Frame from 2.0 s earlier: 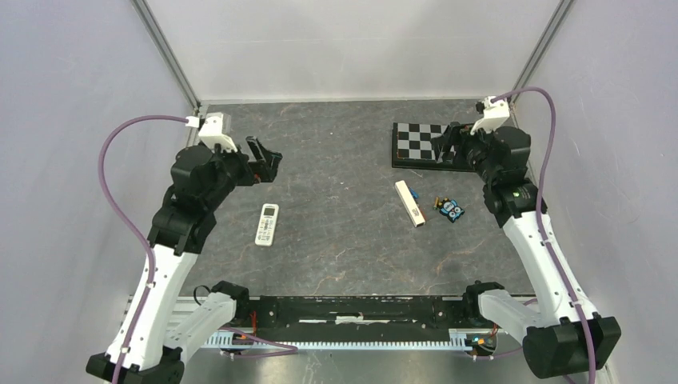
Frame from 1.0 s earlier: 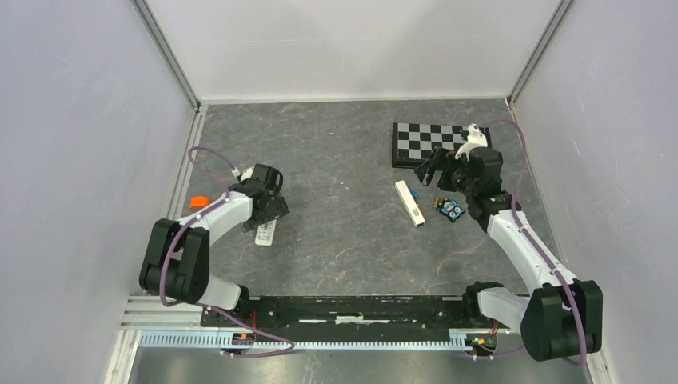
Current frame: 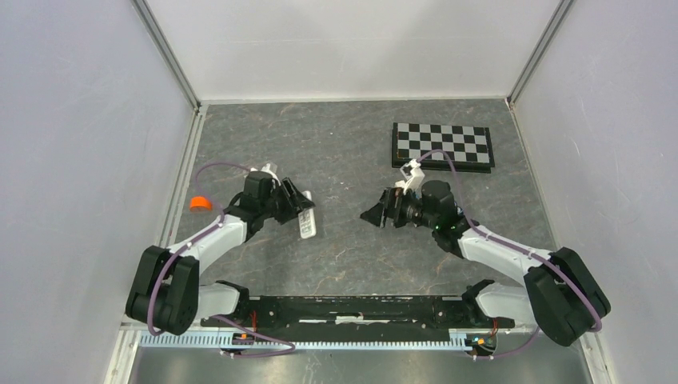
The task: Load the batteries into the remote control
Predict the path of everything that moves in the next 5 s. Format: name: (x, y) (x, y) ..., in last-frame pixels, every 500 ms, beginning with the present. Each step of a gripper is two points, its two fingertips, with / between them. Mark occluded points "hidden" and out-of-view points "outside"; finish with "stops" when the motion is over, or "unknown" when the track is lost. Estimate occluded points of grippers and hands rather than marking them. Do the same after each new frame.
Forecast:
white remote control: (306, 215) (325, 190) (329, 180) (327, 187) (323, 204) (324, 212) (326, 225) stops
robot's left gripper: (302, 211)/(313, 204) (330, 181)/(333, 175) (333, 172)/(333, 169) (315, 173)/(329, 167) (314, 206)/(326, 200) (322, 209)/(325, 207) (321, 226)/(324, 225) stops
robot's right gripper: (361, 215)/(378, 211) (333, 210)/(341, 205) (318, 201)/(321, 197) (327, 204)/(334, 190) (334, 217)/(338, 201) (335, 225)/(342, 199) (348, 221)/(355, 219) (341, 223)/(346, 223) stops

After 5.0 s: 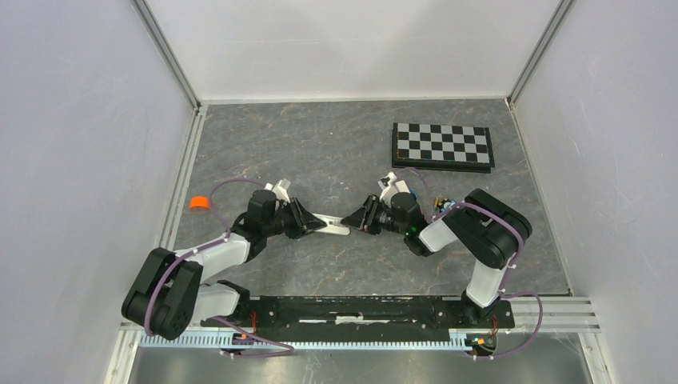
white remote control: (328, 224) (324, 222) (322, 222) (308, 216) (335, 205) (339, 208) (342, 212) (348, 190) (347, 193) (347, 190) (328, 184)
small white battery cover: (336, 224) (334, 220) (338, 219) (359, 207) (359, 207) hidden hidden hidden hidden hidden (359, 207)
robot's left gripper: (322, 227)/(326, 225) (320, 225)/(323, 223) (316, 223)/(319, 220) (302, 217)/(307, 216) (321, 203)/(325, 205) (330, 207)/(331, 210) (332, 186)/(340, 201) (345, 174)/(347, 176) (341, 178)/(345, 179) (344, 176)/(346, 177) (319, 175)/(324, 174)
robot's right gripper: (340, 222)/(344, 224) (341, 218)/(344, 219) (350, 209)/(354, 210) (357, 213)/(370, 210) (347, 221)/(353, 202) (336, 219)/(334, 203) (335, 222)/(335, 218) (337, 199)/(337, 196) (336, 200)/(336, 197) (335, 198)/(335, 195) (377, 176)/(394, 175)

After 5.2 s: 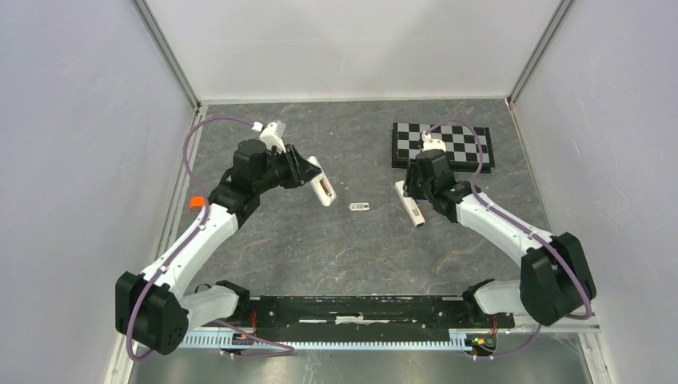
white remote control: (321, 181) (319, 180) (321, 181) (324, 184) (327, 186) (335, 186) (348, 185) (360, 184) (368, 183) stops
orange battery: hidden (423, 217) (423, 217) hidden hidden hidden hidden (376, 170) (375, 179) stops
robot's left gripper: (315, 170)/(320, 169) (313, 168)/(318, 168) (315, 170)/(320, 169) (316, 171)/(321, 170) (320, 172)/(325, 171) (327, 177)/(331, 177) (332, 172)/(336, 172) (355, 173)/(357, 172) (366, 173)/(367, 172) stops
robot's right gripper: (405, 186)/(415, 186) (417, 207)/(422, 206) (410, 210)/(424, 208) (420, 215)/(425, 214) (422, 219)/(428, 218) (425, 220)/(426, 219) (397, 196)/(398, 195) (378, 177)/(378, 177) (378, 181)/(378, 181) (379, 192)/(379, 192) (376, 192)/(379, 190)

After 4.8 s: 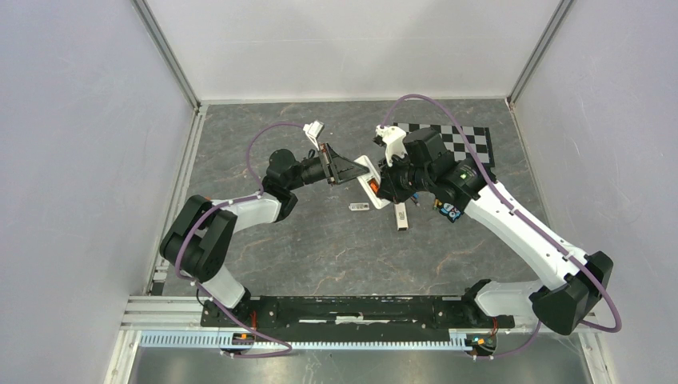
white remote control: (371, 182) (371, 178) (369, 158) (367, 141) (367, 130) (367, 122) (367, 122) (367, 126) (365, 134) (366, 146) (363, 163)
orange battery: (374, 186) (373, 180) (373, 162) (373, 146) (372, 134) (371, 124) (370, 124) (371, 128) (370, 136) (371, 152) (367, 171)
robot's left gripper: (368, 170)/(369, 169) (368, 167)/(369, 166) (367, 159)/(367, 157) (358, 128)/(356, 125) (355, 112)/(352, 109) (356, 113)/(353, 109) (358, 114)/(354, 110) (359, 118)/(357, 114) (357, 123)/(356, 121) (358, 132)/(358, 132) (360, 154)/(362, 156)
robot's right gripper: (379, 192)/(379, 192) (374, 192)/(380, 188) (370, 164)/(392, 154) (385, 131)/(407, 133) (379, 117)/(391, 124) (376, 119)/(384, 125) (374, 121)/(379, 125) (375, 127)/(379, 131) (371, 133)/(379, 142) (387, 133)/(404, 140) (412, 149)/(427, 150)

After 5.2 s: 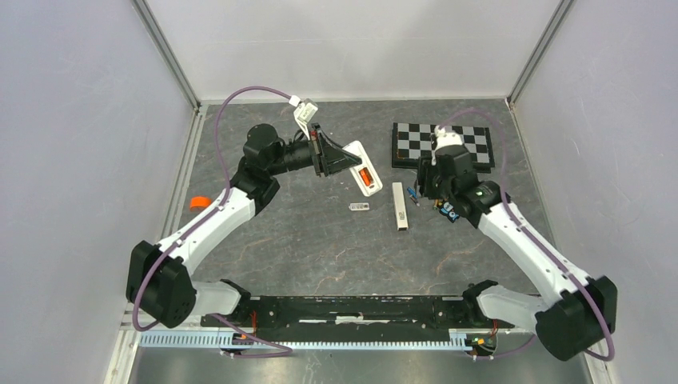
white remote control: (362, 169) (366, 165) (366, 160) (358, 166) (352, 171) (347, 172) (346, 176) (351, 177) (359, 167) stops
orange battery: (366, 177) (369, 174) (370, 167) (361, 173) (355, 178) (350, 179) (348, 184) (353, 184) (360, 174) stops
blue battery: (412, 193) (412, 193) (412, 193) (412, 193) (413, 193) (415, 194) (415, 190) (400, 165) (368, 166) (360, 165) (361, 165)
robot's left gripper: (360, 156)/(362, 159) (363, 152)/(366, 153) (363, 148)/(366, 150) (355, 156)/(358, 157) (344, 157)/(347, 159) (341, 161)/(343, 163) (341, 165)/(343, 167) (346, 167)/(348, 166) (352, 156)/(354, 153) stops
robot's right gripper: (416, 185)/(432, 184) (418, 209)/(432, 206) (430, 194)/(439, 193) (413, 194)/(424, 193) (408, 194)/(419, 192) (415, 190)/(418, 189) (418, 188)/(418, 188) (400, 158)/(400, 158) (364, 162)/(364, 162) stops

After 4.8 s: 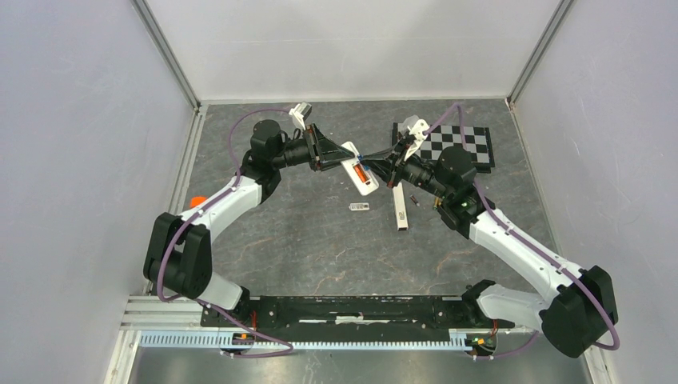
white remote control: (359, 169) (359, 169) (358, 167) (358, 165) (357, 157) (356, 157) (356, 156) (355, 156) (356, 157) (351, 150) (336, 169)
orange battery: (361, 175) (361, 175) (360, 174) (360, 171) (359, 163) (359, 163) (358, 163) (358, 162) (360, 163) (354, 155) (340, 174)
blue battery: (360, 163) (361, 168) (362, 170) (362, 168) (362, 161) (362, 161) (362, 160) (361, 160) (362, 161) (356, 152) (341, 171)
robot's left gripper: (353, 157)/(354, 155) (353, 158)/(354, 155) (352, 157)/(354, 154) (352, 155)/(353, 152) (350, 147)/(351, 144) (347, 144)/(348, 142) (345, 144)/(347, 142) (346, 144)/(347, 142) (348, 146)/(349, 143) (342, 139)/(343, 136) (329, 154)/(331, 152)
robot's right gripper: (362, 158)/(362, 158) (362, 164)/(362, 164) (361, 163)/(361, 163) (364, 164)/(370, 157) (358, 150)/(378, 150) (354, 143)/(370, 155) (352, 148)/(368, 163) (352, 151)/(361, 162) (355, 153)/(361, 160) (360, 145)/(369, 153) (365, 161)/(380, 159)

